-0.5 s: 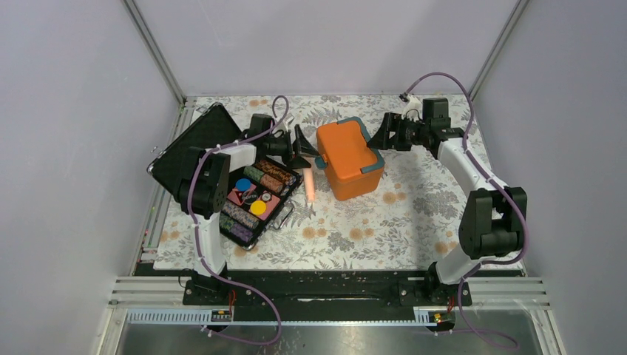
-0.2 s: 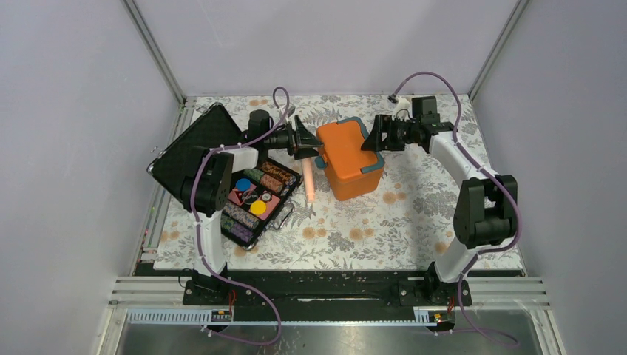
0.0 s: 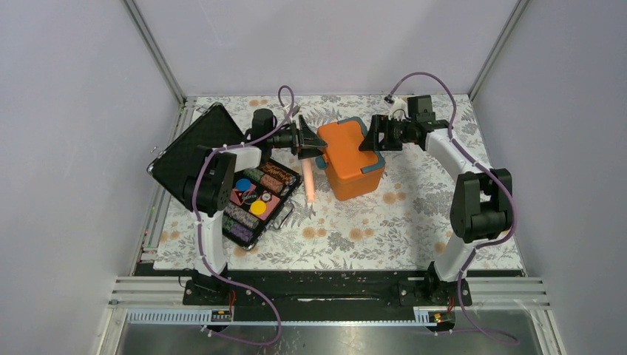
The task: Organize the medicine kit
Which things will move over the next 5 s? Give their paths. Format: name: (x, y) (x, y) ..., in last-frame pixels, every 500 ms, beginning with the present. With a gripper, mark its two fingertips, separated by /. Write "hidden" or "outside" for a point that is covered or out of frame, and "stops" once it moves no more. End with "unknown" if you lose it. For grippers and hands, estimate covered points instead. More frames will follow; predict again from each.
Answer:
robot's left gripper: (323, 153)/(328, 145) (326, 162)/(331, 155) (325, 165)/(330, 159) (323, 165)/(329, 161) (325, 164)/(331, 159) (330, 160)/(332, 154) (325, 161)/(327, 156) (326, 159)/(328, 156) (325, 161)/(328, 158) (324, 163)/(327, 161) (322, 170)/(326, 168)

